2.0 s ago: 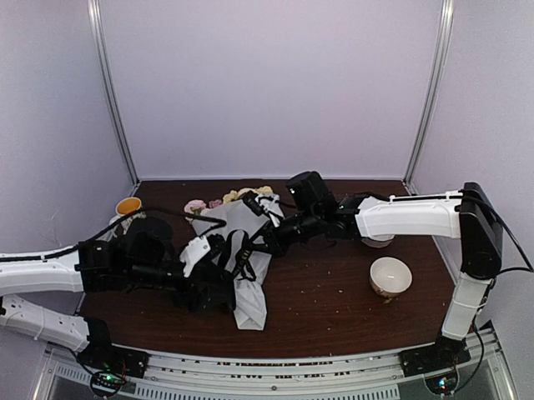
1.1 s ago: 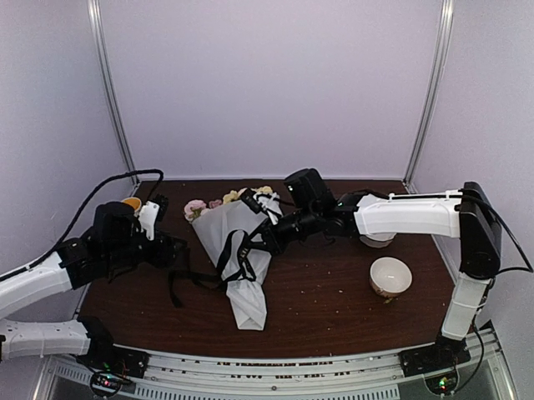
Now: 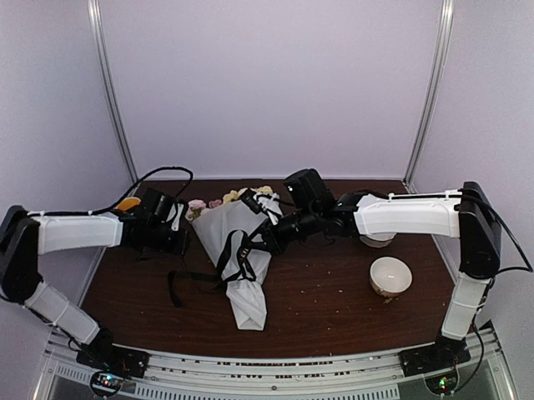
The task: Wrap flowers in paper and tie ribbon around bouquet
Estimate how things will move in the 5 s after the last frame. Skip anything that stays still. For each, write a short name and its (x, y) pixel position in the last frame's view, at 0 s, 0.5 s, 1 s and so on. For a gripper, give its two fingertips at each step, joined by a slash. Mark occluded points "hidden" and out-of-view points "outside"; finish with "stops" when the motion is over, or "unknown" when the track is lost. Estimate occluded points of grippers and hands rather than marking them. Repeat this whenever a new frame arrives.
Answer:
black ribbon with gold lettering: (221, 268) (223, 277) (234, 289) (234, 288) (235, 288) (239, 285) (257, 293) (263, 297) stops
left gripper: (185, 245)/(184, 252) (274, 262)/(271, 268) (294, 253)/(282, 298) (173, 242)/(173, 256) (173, 266)/(173, 287) (206, 259)/(204, 262) (308, 283)/(306, 287) (343, 272)/(326, 305) (285, 252)/(283, 292) (232, 261)/(226, 279) (234, 257)/(227, 271)

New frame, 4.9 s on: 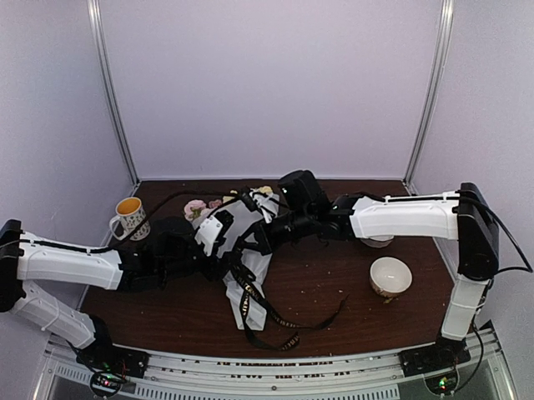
left gripper: (234, 257)/(227, 272) (232, 260)/(228, 268) (229, 265)/(226, 269) (225, 268)/(223, 273) (222, 269)/(221, 273) stops
right gripper: (239, 240)/(241, 244) (238, 242)/(241, 246) (240, 242)/(242, 246) (229, 256)/(233, 261) (229, 255)/(232, 260) (236, 254)/(239, 259) (247, 271)/(251, 274) (252, 293)/(256, 296) (260, 284)/(265, 288) (271, 296)/(279, 300) (290, 309)/(301, 315)

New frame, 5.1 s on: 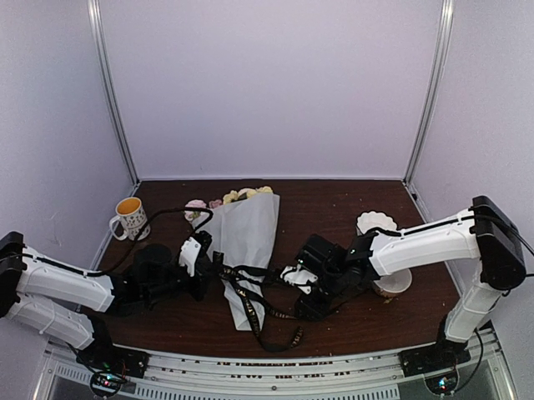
black ribbon with gold lettering: (265, 303) (269, 306) (270, 307) (272, 300) (275, 290) (279, 279) (277, 283) (276, 287) stops
right gripper: (295, 312)/(307, 319) (310, 319)/(321, 326) (314, 326)/(322, 331) (323, 309)/(329, 314) (340, 277)/(344, 281) (356, 244)/(360, 249) (347, 253)/(352, 257) (337, 263)/(343, 267) (318, 269)/(328, 276) (295, 273)/(311, 283) (273, 277)/(295, 290)

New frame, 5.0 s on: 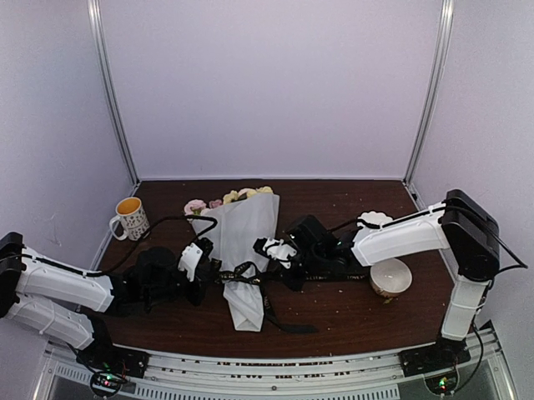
black ribbon with gold lettering: (277, 289) (277, 289) (277, 289) (276, 289) (273, 289) (270, 290) (269, 293) stops
left gripper: (219, 273)/(219, 277) (219, 273)/(219, 277) (219, 274)/(218, 278) (213, 277)/(212, 282) (201, 284)/(200, 289) (189, 291)/(187, 296) (200, 277)/(195, 293) (217, 273)/(212, 288) (234, 273)/(230, 284) stops
right gripper: (274, 277)/(295, 290) (266, 277)/(284, 288) (269, 278)/(275, 285) (278, 278)/(282, 282) (278, 279)/(282, 284) (278, 281)/(282, 285) (264, 281)/(268, 285) (253, 284)/(260, 289) (243, 287)/(252, 295) (240, 285)/(250, 293) (240, 271)/(246, 276)

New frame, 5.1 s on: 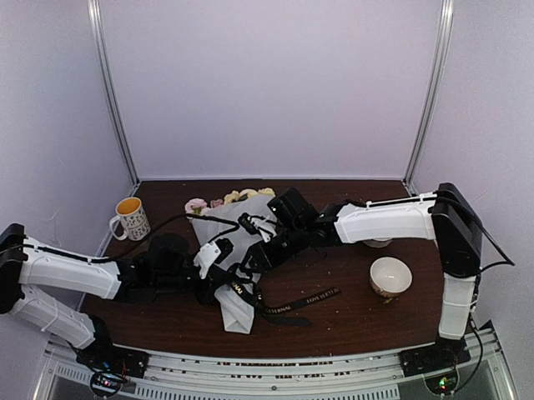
left gripper: (234, 277)/(232, 281) (235, 277)/(233, 281) (237, 277)/(234, 281) (240, 279)/(238, 283) (239, 280)/(236, 284) (239, 279)/(236, 284) (239, 278)/(233, 286) (240, 279)/(228, 293) (240, 280)/(229, 295) (240, 279)/(231, 291) (234, 276)/(229, 284)
right gripper: (240, 267)/(244, 272) (243, 270)/(247, 274) (240, 271)/(245, 275) (239, 277)/(244, 280) (247, 270)/(251, 273) (239, 272)/(244, 275) (233, 271)/(239, 275) (229, 271)/(236, 276) stops

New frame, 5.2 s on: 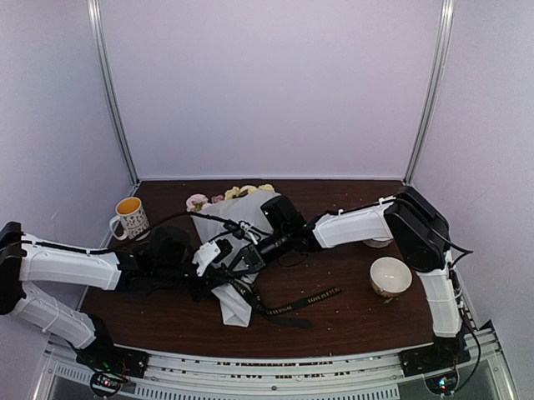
right gripper: (226, 270)/(232, 275) (226, 270)/(232, 275) (227, 270)/(233, 275) (230, 269)/(235, 274) (232, 267)/(237, 272) (235, 266)/(239, 271) (235, 266)/(240, 271) (235, 267)/(240, 271) (235, 267)/(240, 271) (232, 264)/(236, 268) (227, 261)/(230, 264)

